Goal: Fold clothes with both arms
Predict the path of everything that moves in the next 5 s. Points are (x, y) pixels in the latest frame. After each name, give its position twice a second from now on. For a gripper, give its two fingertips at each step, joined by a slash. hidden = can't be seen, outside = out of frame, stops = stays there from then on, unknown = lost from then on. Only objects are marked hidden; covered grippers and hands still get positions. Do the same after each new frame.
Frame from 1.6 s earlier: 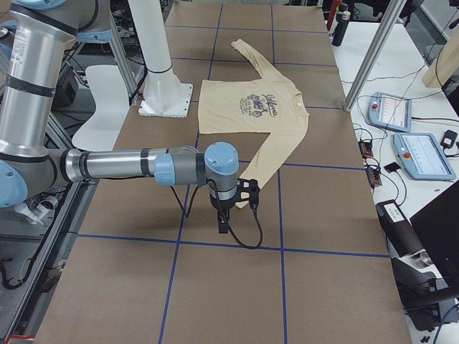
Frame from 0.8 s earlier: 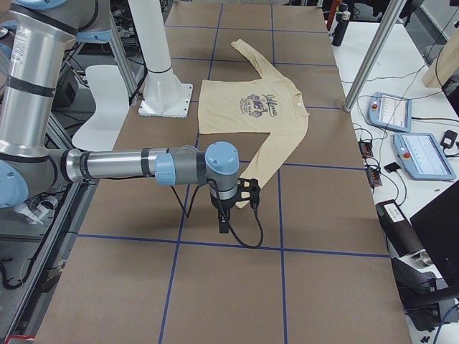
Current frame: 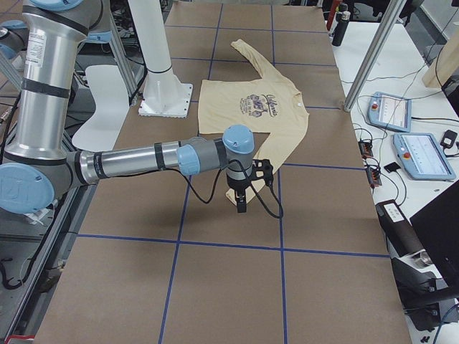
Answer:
robot's right gripper: (238, 189)/(241, 211) (243, 184)/(243, 204) (243, 188)/(242, 208) (242, 195)/(242, 211) (243, 198)/(242, 207) (243, 200)/(243, 208) (242, 201)/(242, 210) (241, 203)/(241, 208) (242, 198)/(242, 198) (251, 170)/(251, 170) (277, 125)/(277, 125)

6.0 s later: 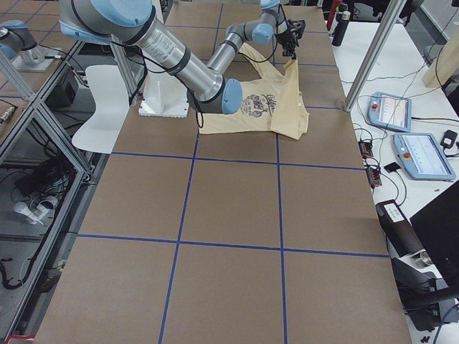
robot's left gripper: outside outside outside outside (264, 8)/(255, 13) (254, 22)/(246, 27) (246, 29)/(238, 34) (243, 33)/(235, 38) (240, 38)/(232, 43) (236, 42)/(231, 45) (236, 42)/(233, 44)
robot's right gripper: (295, 59)/(295, 59) (290, 50)/(288, 53) (291, 44)/(287, 55) (290, 61)/(285, 72) (281, 96)/(279, 109) (273, 125)/(275, 140) (261, 151)/(264, 169) stops

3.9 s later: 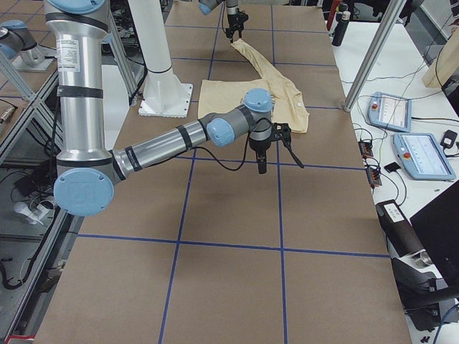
robot's left gripper: (240, 38)/(232, 43) (236, 42)/(231, 45) (236, 42)/(233, 44) (237, 42)/(236, 42) (241, 41)/(241, 41) (253, 45)/(253, 45) (262, 54)/(262, 54) (274, 73)/(274, 73) (269, 94)/(269, 96) (268, 90)/(266, 99) (257, 76)/(253, 85)
robot's right gripper: (260, 154)/(262, 173) (260, 154)/(262, 173) (260, 154)/(262, 172) (260, 154)/(262, 172) (260, 153)/(262, 171) (260, 153)/(263, 171) (261, 152)/(263, 171) (261, 152)/(263, 170) (261, 151)/(263, 170) (262, 149)/(264, 168) (258, 130)/(256, 148)

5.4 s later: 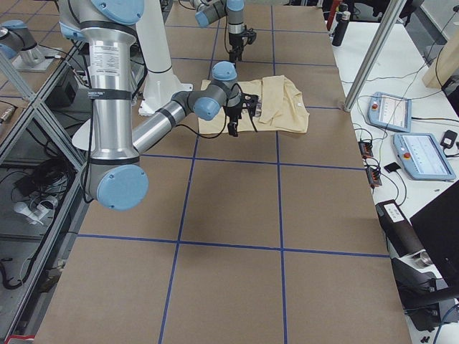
robot's left gripper: (240, 62)/(235, 69) (226, 62)/(222, 69) (214, 72)/(212, 79) (207, 79)/(206, 82) (205, 80)/(204, 82) stops
robot's right gripper: (240, 120)/(237, 136) (220, 117)/(216, 132) (217, 118)/(213, 132) (217, 117)/(213, 131) (217, 117)/(213, 131) (217, 117)/(213, 131) (217, 117)/(213, 131) (217, 117)/(212, 132) (213, 118)/(209, 132) (211, 122)/(208, 133) (208, 126)/(206, 133)

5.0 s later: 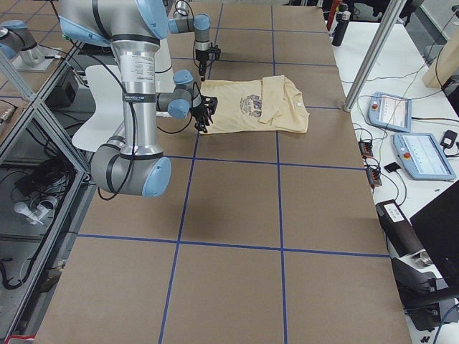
pale yellow long-sleeve shirt: (254, 106) (254, 106) (254, 106) (254, 106) (254, 106) (254, 106) (247, 104) (235, 101) (236, 103) (240, 106) (243, 106)
robot's left gripper: (203, 81)/(203, 81) (203, 81)/(203, 81) (203, 81)/(203, 81) (202, 81)/(202, 81) (202, 81)/(202, 81) (202, 80)/(202, 80) (198, 74)/(198, 74) (185, 48)/(185, 49) (206, 58)/(206, 58) (241, 55)/(241, 55) (253, 57)/(253, 57)
robot's right gripper: (208, 126)/(206, 133) (207, 128)/(205, 134) (206, 129)/(204, 135) (204, 129)/(203, 134) (204, 130)/(202, 135) (203, 132)/(203, 132) (201, 117)/(201, 118) (181, 88)/(181, 89) (204, 97)/(204, 97) (239, 100)/(238, 101) (258, 104)/(258, 105)

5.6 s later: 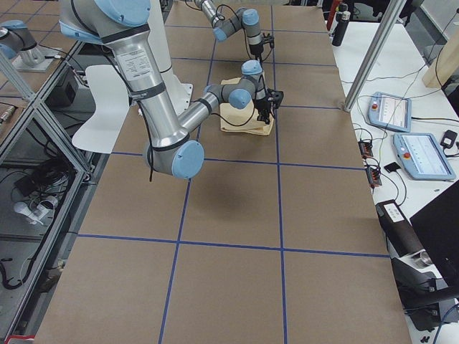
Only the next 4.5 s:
pale yellow long-sleeve shirt: (247, 107) (247, 107) (247, 107) (247, 107) (247, 107) (247, 107) (246, 105) (248, 102) (260, 94) (273, 87)
robot's left gripper: (261, 72)/(261, 72) (261, 70)/(261, 74) (237, 72)/(235, 79) (229, 77)/(226, 83) (228, 81)/(226, 84) (228, 82)/(227, 84) (227, 81)/(227, 81) (244, 74)/(244, 75) (285, 67)/(285, 68) (299, 66)/(298, 69)
robot's right gripper: (268, 123)/(268, 123) (272, 118)/(269, 125) (273, 112)/(267, 126) stops

